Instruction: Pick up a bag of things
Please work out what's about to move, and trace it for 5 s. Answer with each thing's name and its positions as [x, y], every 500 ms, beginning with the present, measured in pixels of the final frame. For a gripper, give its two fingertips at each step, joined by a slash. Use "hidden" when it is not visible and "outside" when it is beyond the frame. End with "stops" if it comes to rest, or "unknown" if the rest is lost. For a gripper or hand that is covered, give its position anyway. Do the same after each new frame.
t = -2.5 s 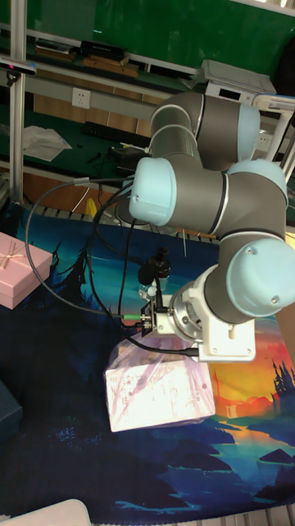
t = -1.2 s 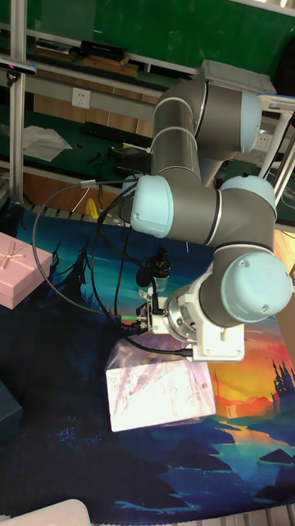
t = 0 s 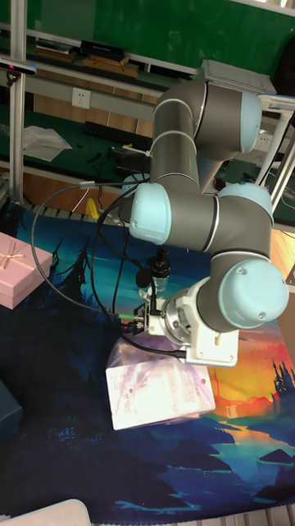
purple plastic bag with boxes: [159, 375] [159, 370] [158, 364] [158, 355] [158, 340] [158, 328] [160, 312] [161, 301] [161, 296] [161, 292] [160, 288]
robot gripper: [148, 325]/[155, 326] [148, 321]/[155, 322] [148, 315]/[156, 316] [150, 308]/[157, 309] [151, 301]/[159, 302] [153, 293]/[160, 294] [155, 276]/[162, 277] [156, 264]/[163, 265] [154, 258]/[162, 259] [153, 253]/[160, 254] [152, 247]/[159, 248]

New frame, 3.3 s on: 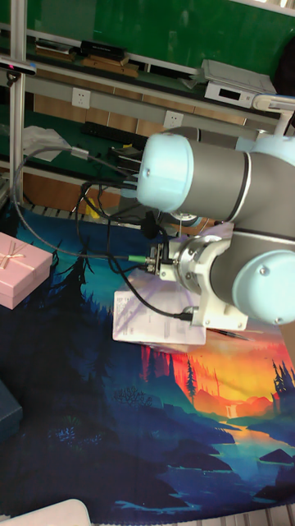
purple plastic bag with boxes: [161, 302] [161, 298] [161, 294] [161, 290] [160, 285] [160, 281] [150, 286] [139, 290] [137, 287] stops
robot gripper: [156, 266]/[164, 267] [155, 260]/[162, 261] [153, 255]/[161, 256] [152, 249]/[159, 250] [151, 244]/[158, 245] [149, 238]/[157, 239] [142, 239]/[149, 240] [135, 240]/[142, 241] [129, 237]/[137, 238] [127, 237]/[135, 238] [126, 238]/[134, 239]

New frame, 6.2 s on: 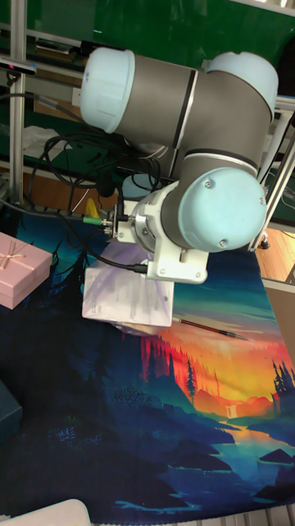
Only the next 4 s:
purple plastic bag with boxes: [129, 287] [128, 288] [126, 289] [128, 293] [129, 298] [127, 300] [125, 303] [126, 305] [126, 307]
robot gripper: [123, 237]/[130, 238] [121, 238]/[129, 239] [120, 239]/[128, 240] [121, 243]/[128, 244] [121, 248]/[128, 249] [119, 251]/[127, 252] [118, 253]/[125, 254] [118, 256]/[125, 257] [118, 258]/[125, 259]

